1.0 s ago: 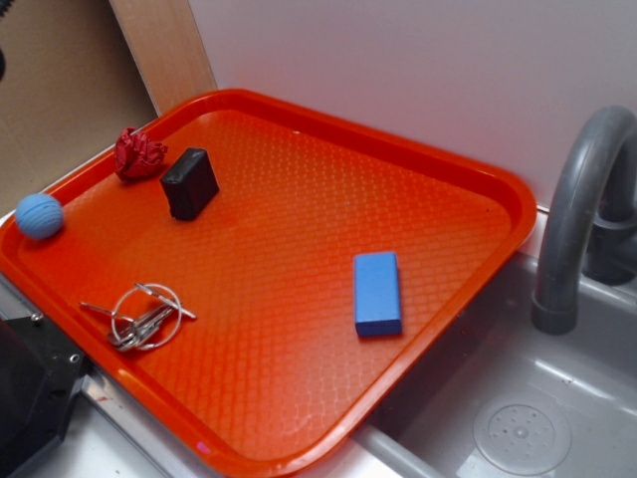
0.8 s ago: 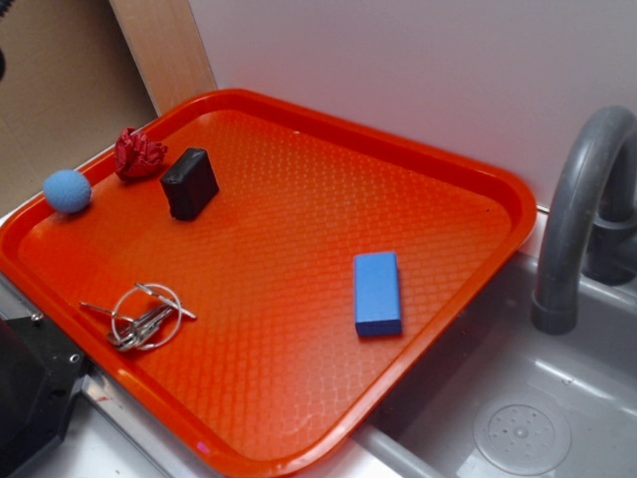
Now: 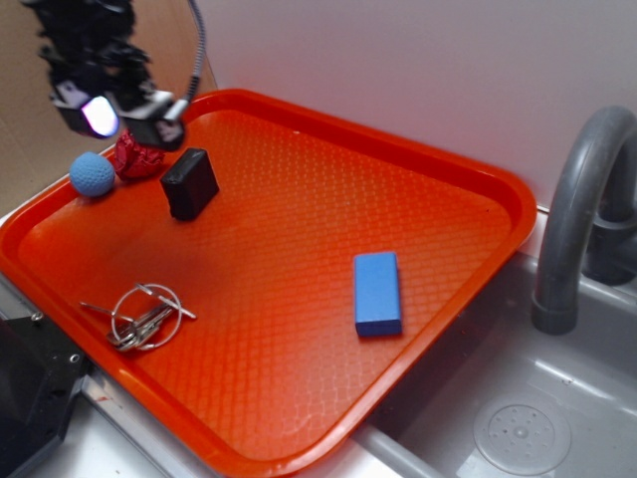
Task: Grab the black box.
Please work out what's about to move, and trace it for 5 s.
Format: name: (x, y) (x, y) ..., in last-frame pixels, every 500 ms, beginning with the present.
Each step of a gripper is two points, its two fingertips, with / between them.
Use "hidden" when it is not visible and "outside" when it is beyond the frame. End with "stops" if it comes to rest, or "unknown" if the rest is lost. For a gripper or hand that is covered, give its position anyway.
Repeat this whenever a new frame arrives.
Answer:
black box: (189, 184) (189, 184) (189, 184) (189, 184) (189, 184) (189, 184) (189, 184) (187, 185) (179, 186) (155, 147) (130, 108)
robot's right gripper: (103, 134)/(156, 143) (148, 165)/(206, 163) (161, 194)/(209, 200) (101, 144)/(122, 146) (89, 99)/(118, 98) (134, 132)/(187, 133) (184, 165)/(237, 168) (165, 186)/(218, 193) (156, 202)/(195, 209) (146, 199)/(181, 206) (115, 129)/(149, 133)

